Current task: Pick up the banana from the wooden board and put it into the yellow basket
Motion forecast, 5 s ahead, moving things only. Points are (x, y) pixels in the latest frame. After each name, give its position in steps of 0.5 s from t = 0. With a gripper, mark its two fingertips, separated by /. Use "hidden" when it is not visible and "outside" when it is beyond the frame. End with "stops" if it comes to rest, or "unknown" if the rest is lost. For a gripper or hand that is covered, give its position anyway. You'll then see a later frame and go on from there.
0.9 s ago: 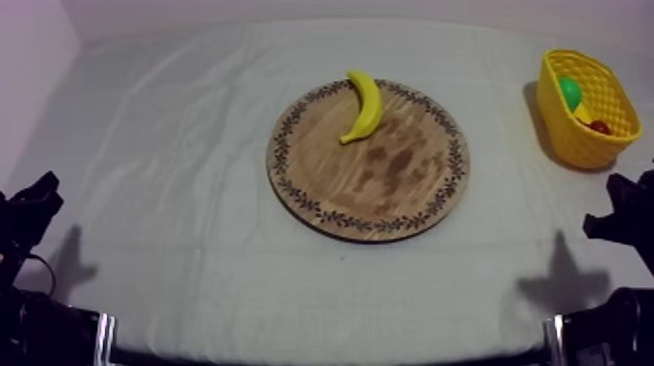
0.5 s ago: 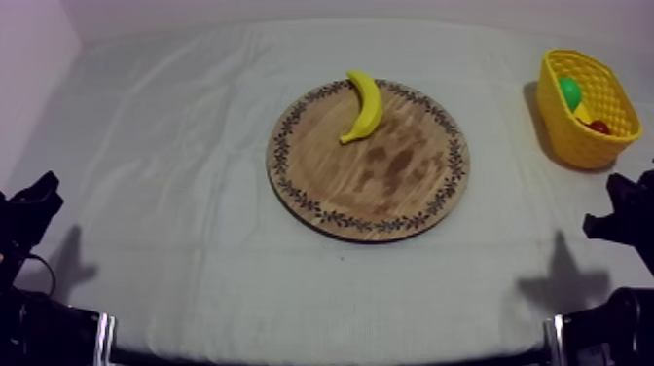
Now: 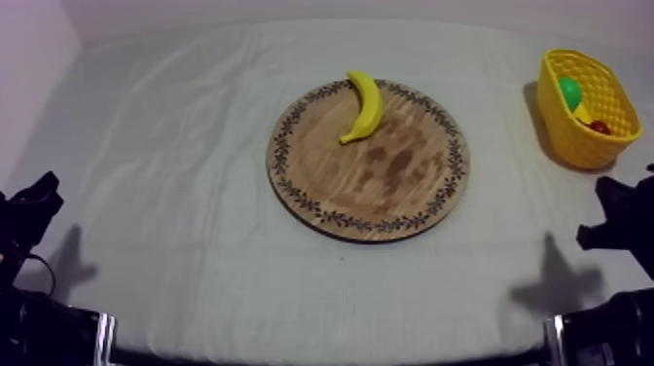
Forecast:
yellow banana: (369, 106) (369, 106) (369, 106) (369, 106) (369, 106) (369, 106) (369, 106) (369, 106) (370, 106) (376, 97) (456, 52)
robot's right gripper: (609, 194)/(609, 194) (596, 164)/(598, 163) (600, 4)/(601, 4) outside (409, 16)/(411, 16) (370, 60)/(423, 50) (368, 72)/(421, 57) (360, 92)/(412, 78) (366, 113)/(403, 101) (370, 103)/(388, 96) (443, 35)/(463, 30)

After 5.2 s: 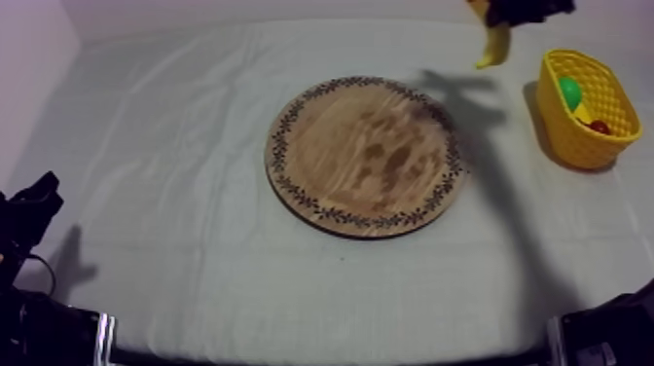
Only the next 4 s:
yellow banana: (496, 31) (581, 56) (600, 75) (589, 87) (574, 96) (567, 100) stops
green toy fruit: (568, 94) (568, 94) (568, 94) (568, 94) (580, 101) (589, 106) stops
robot's right gripper: (496, 27)/(516, 24) (596, 60)/(615, 59) (609, 75)/(626, 75) (587, 92)/(604, 93) (573, 87)/(611, 90) (605, 95)/(608, 95) (596, 157)/(596, 157) (597, 194)/(597, 194) (605, 197)/(606, 197)

